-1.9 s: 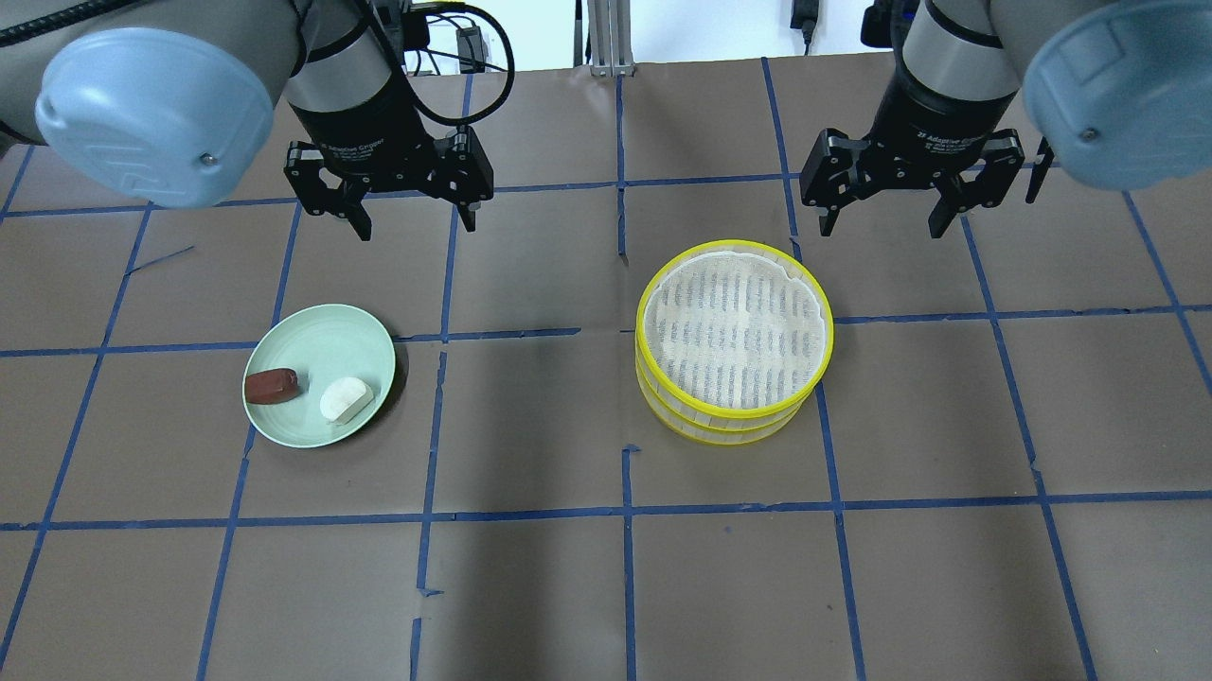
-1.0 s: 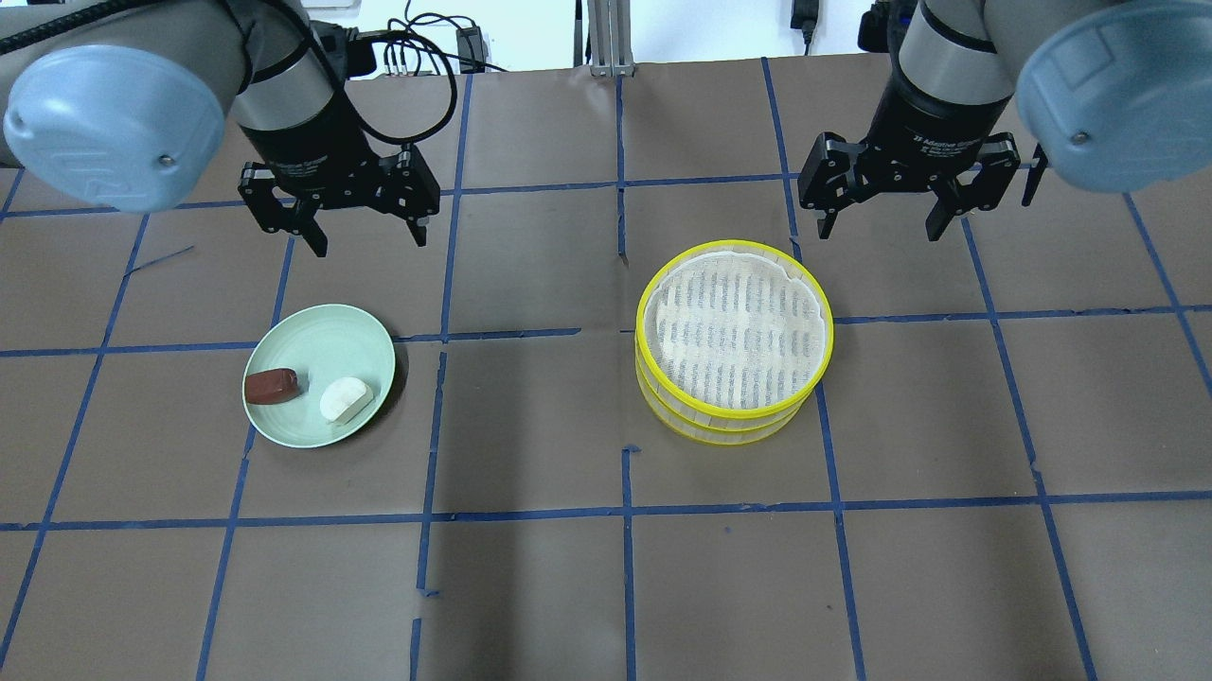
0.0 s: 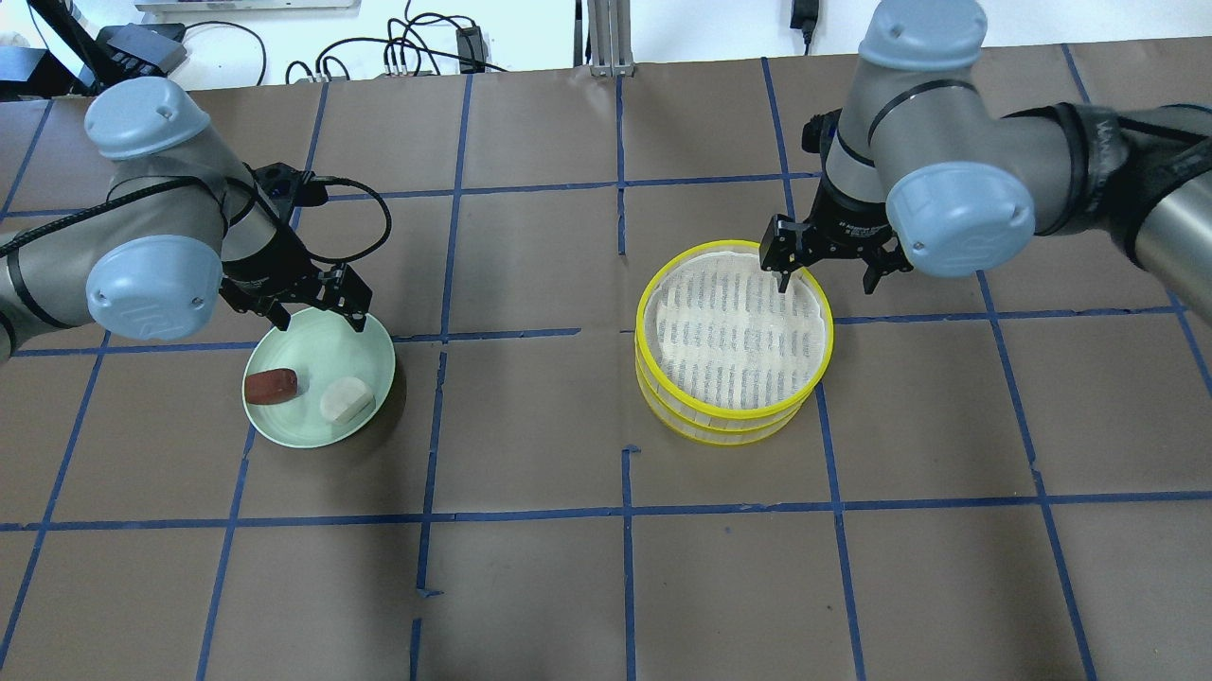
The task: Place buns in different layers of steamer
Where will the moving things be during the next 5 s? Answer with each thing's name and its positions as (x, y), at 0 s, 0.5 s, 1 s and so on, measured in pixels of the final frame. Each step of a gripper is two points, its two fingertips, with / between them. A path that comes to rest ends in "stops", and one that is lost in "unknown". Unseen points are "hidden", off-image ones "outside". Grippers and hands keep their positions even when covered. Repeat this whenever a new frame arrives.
yellow-rimmed steamer layer: (733, 335) (732, 333) (727, 318) (752, 299) (783, 283) (797, 280) (817, 280) (835, 280) (835, 280) (830, 281) (782, 290)
white bun: (345, 399) (345, 399) (345, 399) (345, 399) (345, 400) (370, 387) (430, 347) (485, 310) hidden hidden hidden
robot's left gripper: (291, 325)/(361, 326) (297, 329)/(364, 329) (309, 342)/(369, 341) (325, 369)/(380, 370) (335, 388)/(385, 388) (353, 392)/(369, 392) (356, 357)/(362, 356) (502, 293)/(507, 291) (659, 276)/(671, 267) (641, 288)/(688, 255) (506, 287)/(566, 261)
robot's right gripper: (787, 282)/(866, 284) (783, 309)/(840, 310) (811, 310)/(819, 310) (838, 299)/(846, 299) (887, 277)/(895, 277) (894, 273)/(902, 274) (918, 269)/(926, 270) (938, 272)/(946, 272) (940, 272)/(949, 272) (936, 272)/(945, 273) (896, 279)/(904, 279)

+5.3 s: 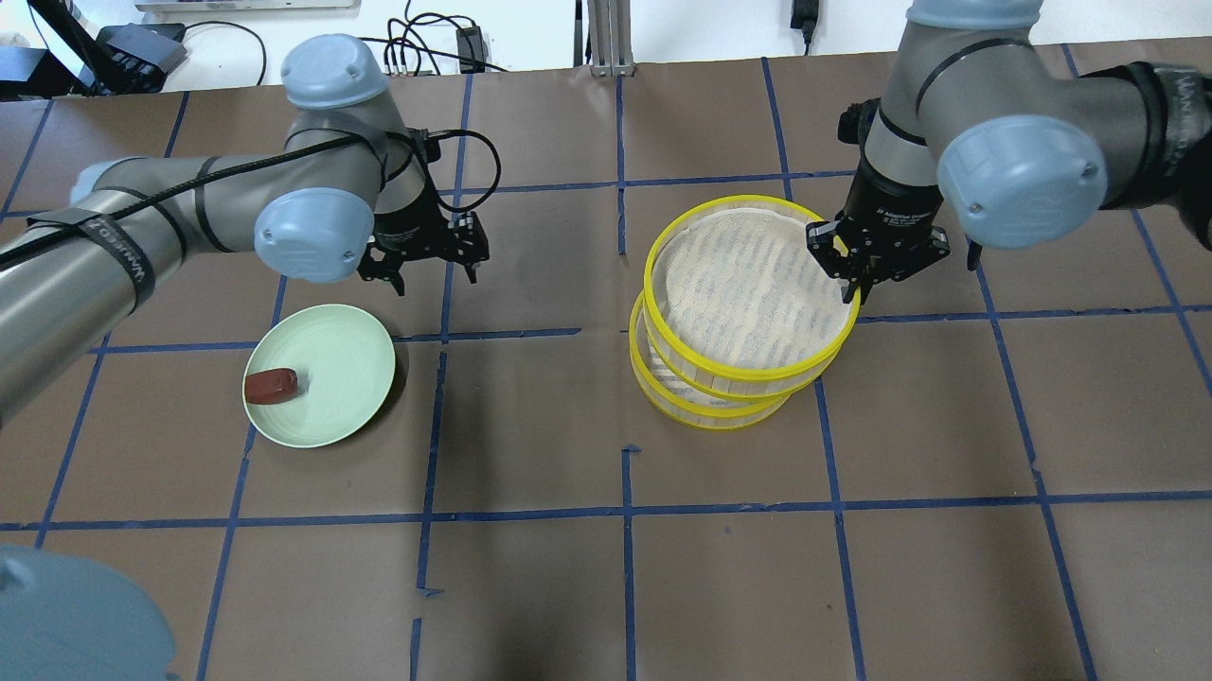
yellow-rimmed steamer layer: (750, 297) (738, 310) (732, 313) (730, 311) (729, 313) stops
brown bun: (271, 386) (271, 386) (271, 386) (271, 386) (271, 386) (270, 386) (268, 388) (266, 389) (266, 390) (289, 374) (352, 328)
robot's left gripper: (404, 291)/(469, 279) (300, 318)/(367, 317) (291, 330)/(357, 330) (290, 332)/(356, 333) (291, 333)/(356, 334) (291, 334)/(356, 335) (288, 348)/(352, 349) (265, 389)/(323, 391) (259, 396)/(299, 399) (273, 384)/(279, 384) (345, 330)/(350, 330)
robot's right gripper: (850, 296)/(858, 296) (827, 318)/(835, 319) (824, 313)/(832, 314) (822, 311)/(829, 312) (820, 314)/(828, 314) (816, 317)/(825, 318) (790, 300)/(849, 306) (813, 266)/(898, 275) (850, 245)/(938, 258) (859, 242)/(948, 255) (878, 236)/(971, 250)

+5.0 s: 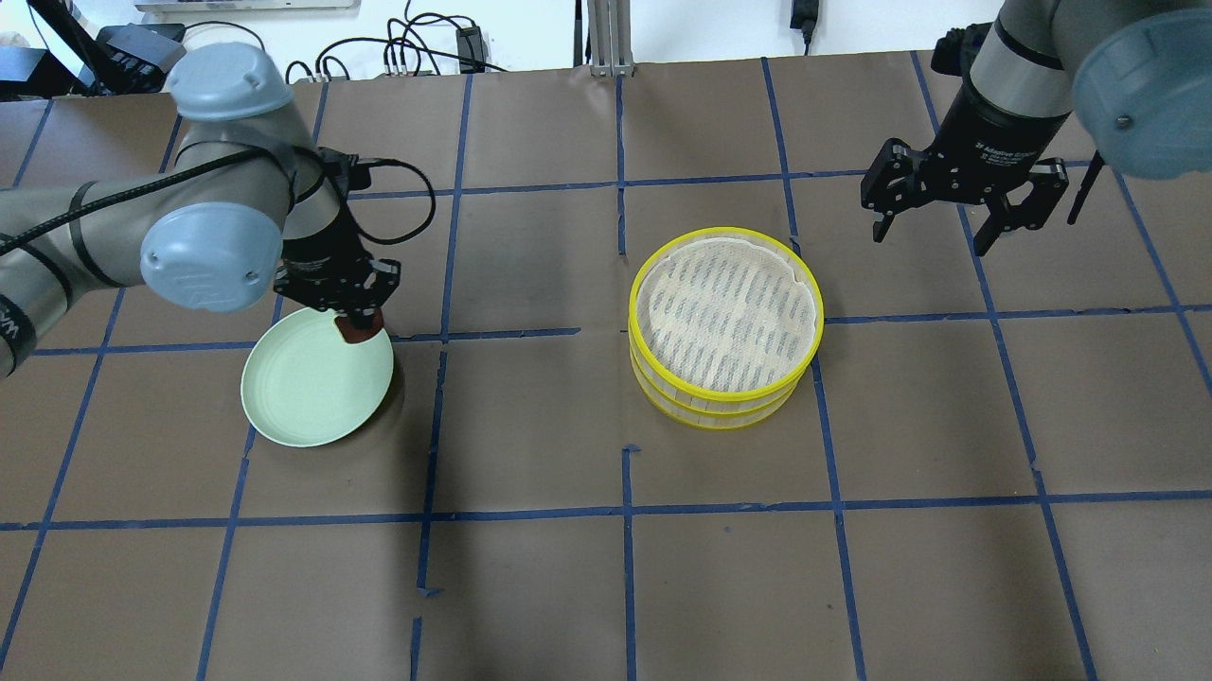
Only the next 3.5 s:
brown bun: (358, 323) (596, 309) (722, 326) (761, 339) stops
robot's left gripper: (365, 325)/(369, 325) (607, 303)/(611, 301) (718, 311)/(732, 303) (587, 273)/(657, 246) (326, 230)/(427, 219) (244, 227)/(345, 224) stops
robot's right gripper: (880, 235)/(973, 249) (888, 230)/(983, 242) (890, 227)/(988, 240) (892, 225)/(991, 234) (897, 222)/(997, 231) (897, 221)/(997, 229) (897, 217)/(996, 224) (885, 226)/(984, 226)

